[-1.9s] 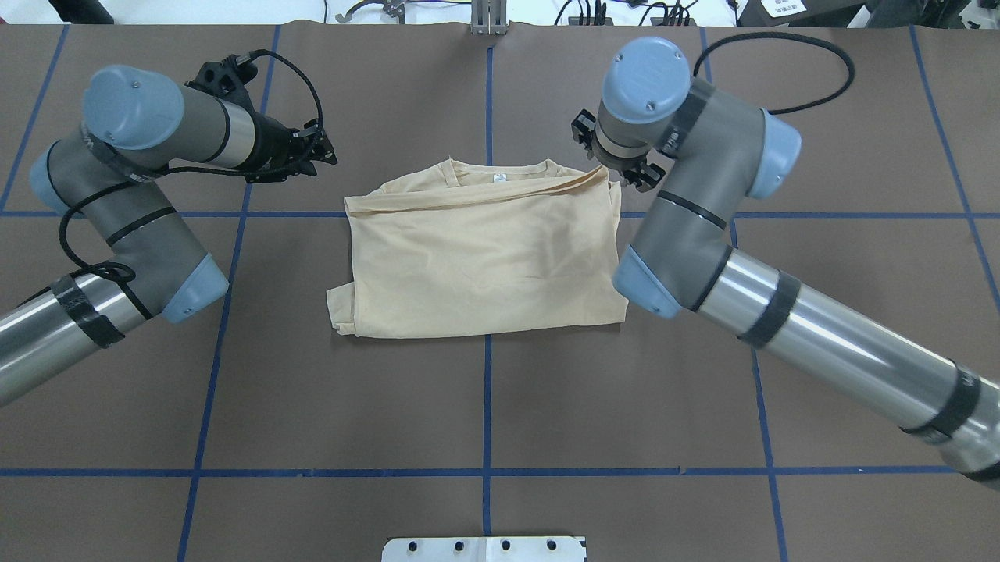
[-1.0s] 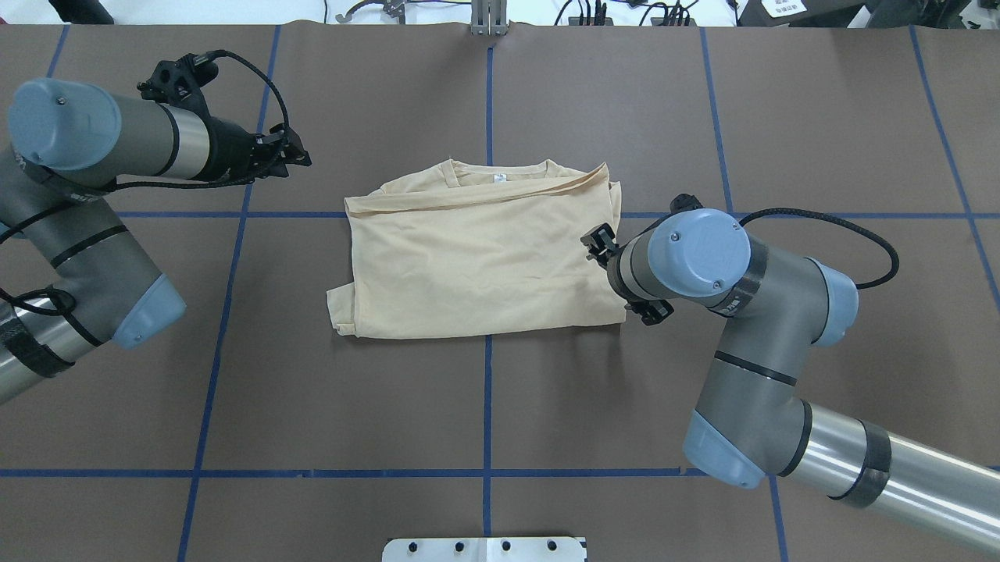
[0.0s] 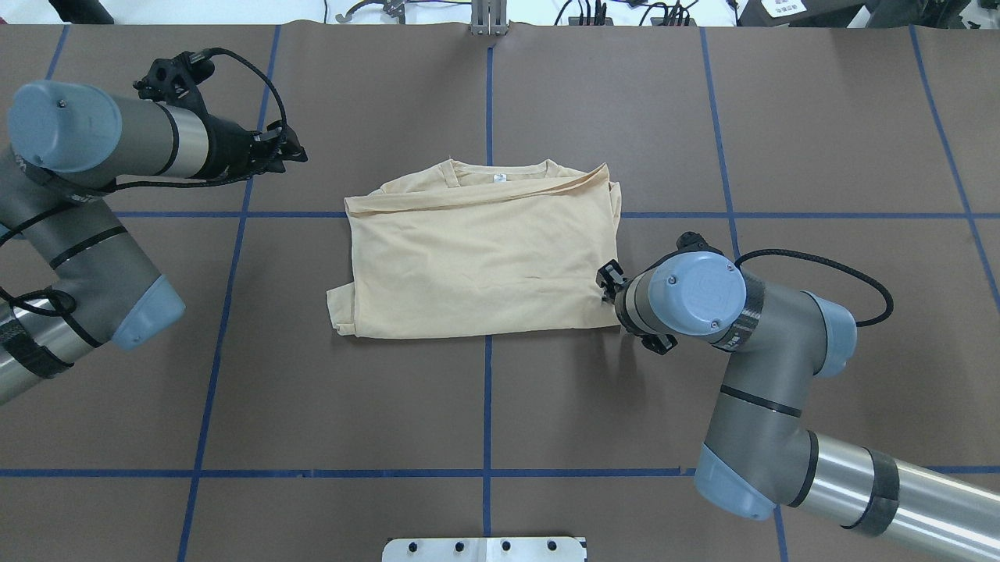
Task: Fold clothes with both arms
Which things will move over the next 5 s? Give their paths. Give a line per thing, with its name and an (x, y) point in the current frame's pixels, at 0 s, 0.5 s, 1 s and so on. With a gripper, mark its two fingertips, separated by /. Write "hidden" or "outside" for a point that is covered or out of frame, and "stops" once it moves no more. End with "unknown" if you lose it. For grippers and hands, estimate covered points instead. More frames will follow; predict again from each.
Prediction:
cream T-shirt: (484, 254) (484, 256) (522, 318) (572, 421) (575, 426) (575, 426) (575, 426) (575, 426) (571, 421) (559, 406) (536, 378)
robot's left gripper: (284, 166)/(304, 155) (285, 166)/(305, 156) (302, 170)/(321, 160) (320, 198)/(339, 186) (339, 262)/(362, 245) (386, 360)/(409, 342) (401, 406)/(427, 388) (405, 414)/(432, 396) (406, 413)/(430, 398) (413, 381)/(414, 381) (399, 249)/(399, 249)
robot's right gripper: (609, 295)/(633, 327) (620, 311)/(621, 312) (635, 408)/(636, 409) outside (636, 517)/(682, 555) (628, 302)/(682, 355) (644, 247)/(697, 293) stops

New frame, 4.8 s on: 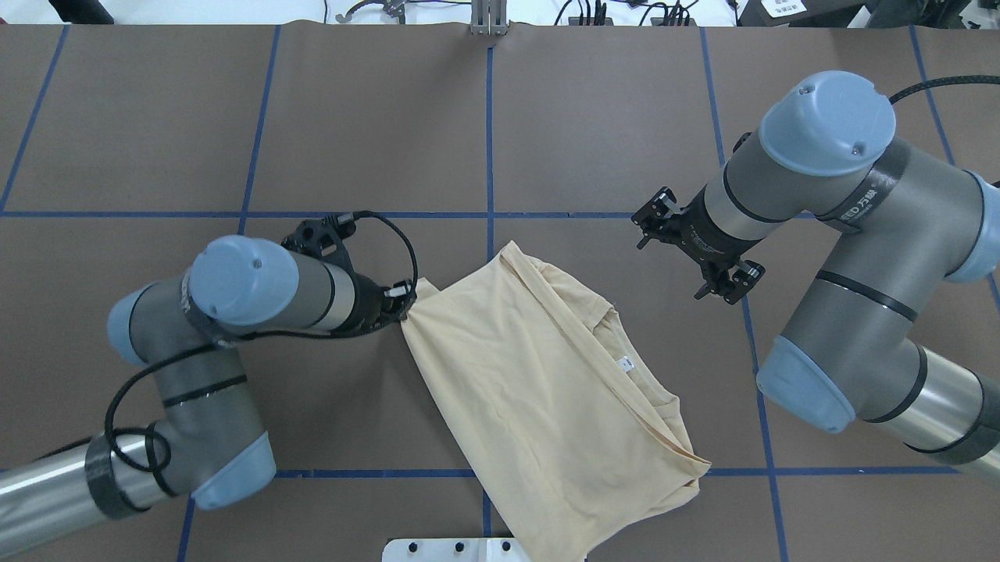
cream T-shirt: (553, 398) (514, 352) (476, 307) (469, 298) (469, 298) (469, 298) (469, 298) (469, 298) (471, 305) (475, 316) (483, 333)
robot's left gripper: (402, 318)/(403, 318) (396, 180)/(397, 179) (380, 154)/(404, 144) (339, 173)/(364, 162) (333, 174)/(359, 163) (332, 175)/(358, 164) (332, 176)/(358, 165) (332, 176)/(357, 165) (332, 176)/(358, 164) (336, 241)/(359, 221) (373, 358)/(395, 338)
robot's right gripper: (644, 247)/(697, 291) (617, 254)/(670, 297) (561, 279)/(615, 321) (532, 343)/(572, 394) (531, 382)/(560, 438) (530, 381)/(557, 437) (532, 387)/(551, 429) (540, 409)/(541, 411) (541, 412)/(542, 414) (544, 443)/(545, 445) (553, 459)/(554, 461)

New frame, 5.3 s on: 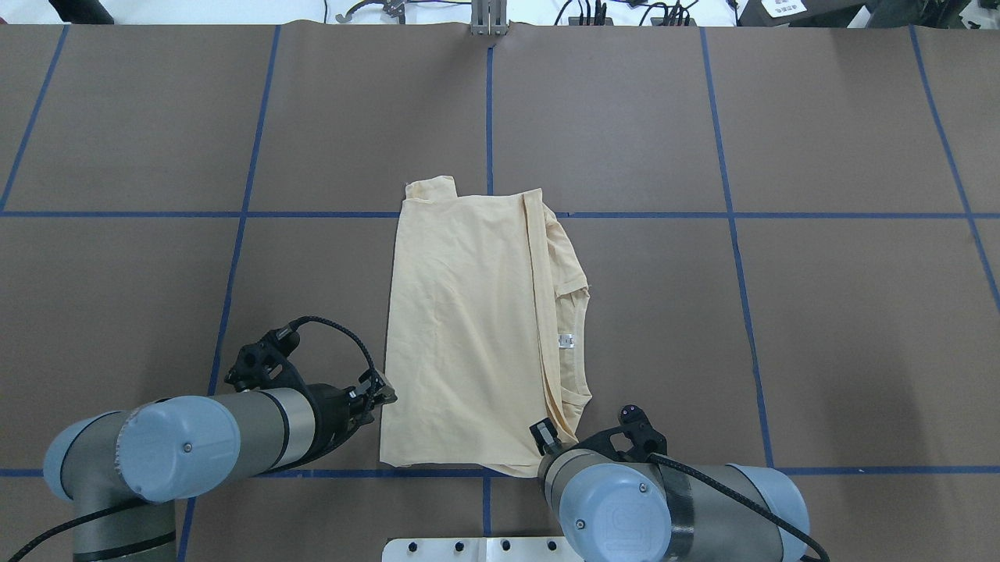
cream T-shirt: (483, 333) (483, 333) (484, 333) (484, 333) (488, 333) (489, 334) (491, 334) (488, 311) (483, 291) (479, 272) (475, 256)
robot's left gripper: (372, 412)/(393, 393) (365, 453)/(387, 434) (379, 470)/(400, 451) (386, 476)/(406, 459) (385, 468)/(402, 454) (394, 460)/(395, 460) (406, 457)/(406, 457) (389, 382)/(389, 382) (387, 277)/(387, 277) (387, 228)/(387, 228) (388, 193)/(388, 193)
robot's right gripper: (553, 459)/(554, 461) (556, 457)/(557, 459) (559, 456)/(560, 458) (560, 455)/(561, 457) (567, 455)/(568, 457) (568, 456)/(569, 458) (571, 453)/(572, 455) (584, 404)/(585, 406) (563, 272)/(564, 274) (540, 208)/(541, 210) (542, 197)/(542, 199)

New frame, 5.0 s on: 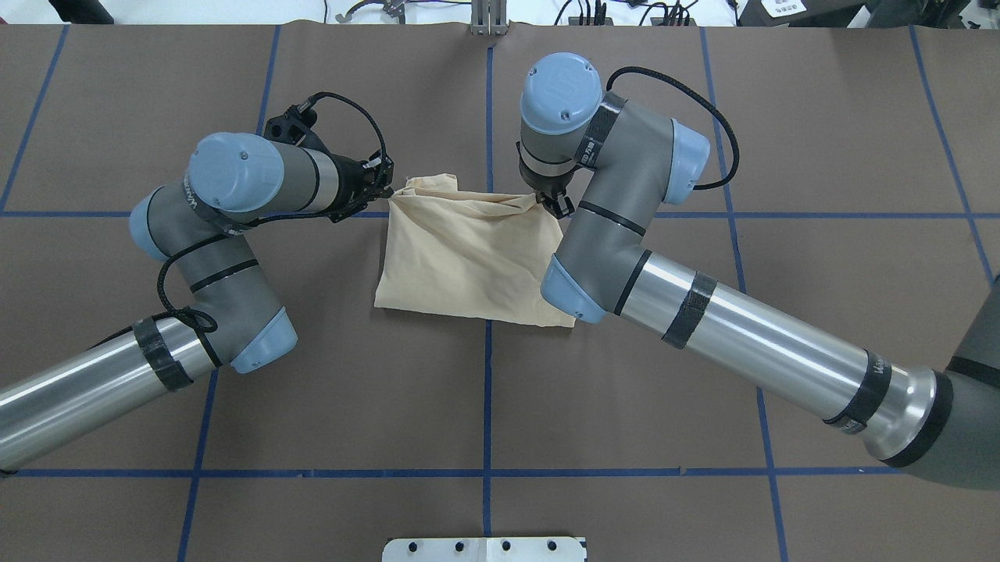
robot's left gripper: (388, 191)/(388, 191) (380, 170)/(381, 169) (345, 144)/(365, 127) (262, 151)/(286, 144) (70, 163)/(96, 168) outside outside outside outside outside outside
robot's right gripper: (542, 197)/(542, 198) (542, 161)/(554, 181) (573, 99)/(604, 143) (681, 95)/(728, 127) (833, 110)/(892, 124) (997, 162)/outside outside outside outside outside outside

